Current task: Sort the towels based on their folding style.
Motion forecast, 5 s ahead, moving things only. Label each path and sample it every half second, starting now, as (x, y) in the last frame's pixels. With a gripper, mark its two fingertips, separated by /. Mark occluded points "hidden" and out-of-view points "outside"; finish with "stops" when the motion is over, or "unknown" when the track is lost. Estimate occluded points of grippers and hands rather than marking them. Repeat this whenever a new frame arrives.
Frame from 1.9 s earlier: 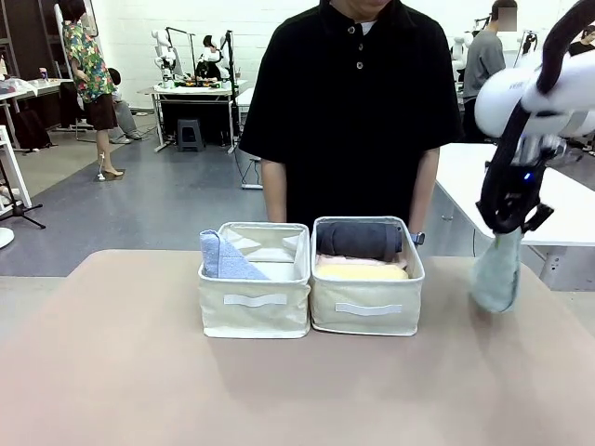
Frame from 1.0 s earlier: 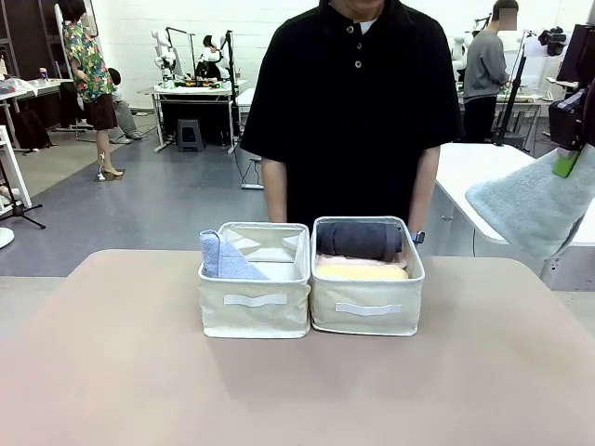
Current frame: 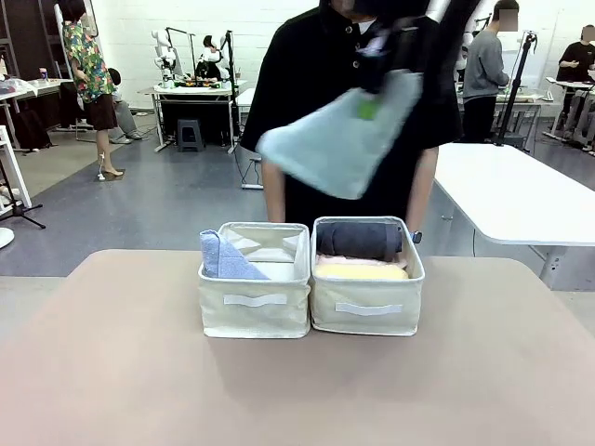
light green triangle-folded towel: (342, 139) (311, 170) (280, 200) (272, 208) (272, 208) (259, 203) (267, 224) (273, 248) (282, 250) (278, 256) (277, 258)
robot's right gripper: (373, 113)/(368, 117) (297, 152)/(295, 158) (294, 171)/(292, 175) (291, 177)/(289, 182) (290, 178)/(288, 183) (278, 178)/(277, 182) (283, 197)/(283, 202) (284, 225)/(284, 229) (296, 226)/(296, 230) (286, 234)/(287, 237) (277, 245)/(278, 249)

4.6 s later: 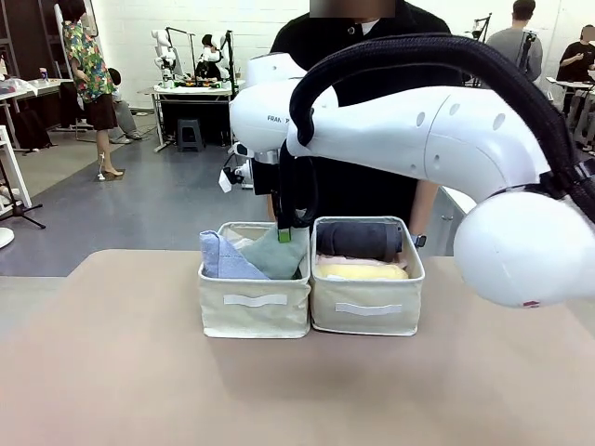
robot's right gripper: (284, 237)/(284, 241) (277, 246)/(277, 250) (272, 238)/(276, 255) (271, 240)/(274, 255) (270, 235)/(274, 254) (283, 192)/(285, 212) (367, 143)/(361, 161) (437, 195)/(431, 219) (425, 211)/(418, 237) (427, 212)/(420, 238) (448, 187)/(449, 210)

